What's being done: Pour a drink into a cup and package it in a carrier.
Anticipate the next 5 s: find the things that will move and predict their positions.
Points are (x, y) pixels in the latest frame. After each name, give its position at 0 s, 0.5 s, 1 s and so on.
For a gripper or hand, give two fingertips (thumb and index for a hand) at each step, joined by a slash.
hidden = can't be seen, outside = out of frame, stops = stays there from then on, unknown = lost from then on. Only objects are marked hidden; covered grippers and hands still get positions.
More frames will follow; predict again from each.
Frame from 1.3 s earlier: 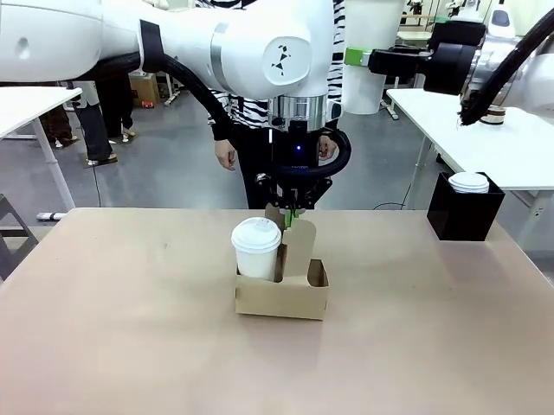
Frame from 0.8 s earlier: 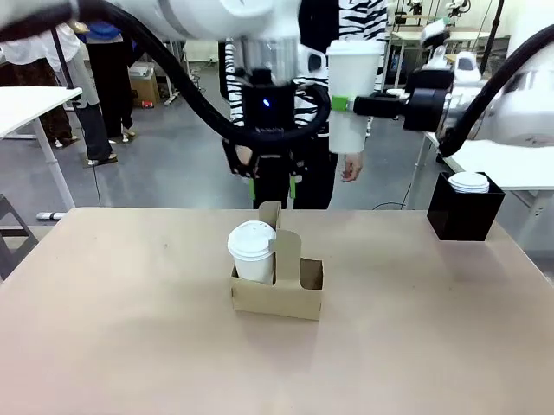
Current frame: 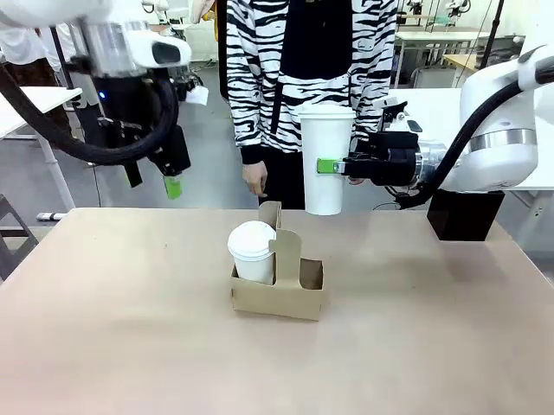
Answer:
white lidded paper cup: (325, 159) (316, 177) (303, 212) (314, 228) (310, 242) (306, 256) (311, 264) stops
hand on the left: (264, 188)/(264, 196) (250, 205)/(246, 212) (247, 207)/(243, 215) (255, 206)/(251, 214) (258, 205)/(254, 213) (261, 204)/(257, 211) (257, 205)/(251, 212) (256, 205)/(251, 212) (257, 205)/(252, 212) (259, 205)/(253, 212) (266, 198)/(264, 206)
hand on the right: (354, 177)/(351, 184) (355, 190)/(351, 197) outside outside outside (366, 201)/(368, 209) (362, 203)/(363, 211) stops
robot's left gripper: (176, 195)/(140, 184) (176, 198)/(142, 186) (154, 213)/(134, 192) (156, 232)/(145, 209) (151, 236)/(141, 215) stops
robot's right gripper: (304, 162)/(316, 165) (293, 182)/(305, 188) (284, 212)/(297, 226) (290, 231)/(308, 246) (287, 242)/(304, 259) (286, 258)/(302, 277) (291, 261)/(312, 285) (327, 241)/(343, 267) (422, 216)/(418, 234) (490, 194)/(471, 206) (491, 192)/(472, 204)

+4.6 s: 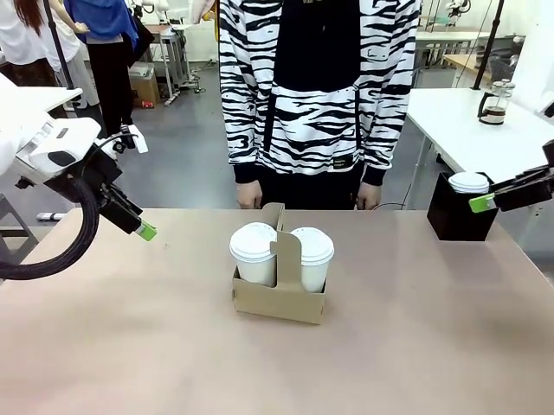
brown cardboard cup carrier: (280, 273) (280, 273) (280, 273) (280, 273) (285, 267) (371, 191) (429, 119) (461, 106) (488, 107) (509, 108) (506, 109)
white lidded paper cup: (311, 264) (311, 264) (311, 264) (311, 264) (317, 258) (384, 175) hidden hidden hidden hidden (502, 101)
white lidded paper cup: (255, 260) (255, 260) (255, 260) (255, 260) (260, 254) (362, 183) (433, 113) (462, 101) (482, 103) (499, 106) (499, 108)
hand on the left: (259, 205)/(254, 212) (268, 196)/(267, 204) (278, 188)/(280, 197) (291, 213)/(274, 230) (295, 218)/(288, 228) (387, 136)/(391, 140) (442, 68)/(451, 69) (476, 63)/(484, 63) (506, 71)/(513, 73) (530, 79)/(537, 81) (506, 92)/(511, 95)
hand on the right: (360, 206)/(364, 212) (361, 205)/(364, 211) (363, 205)/(364, 211) (366, 202)/(361, 207) (368, 184)/(362, 188) (348, 165)/(343, 170) outside outside outside outside outside

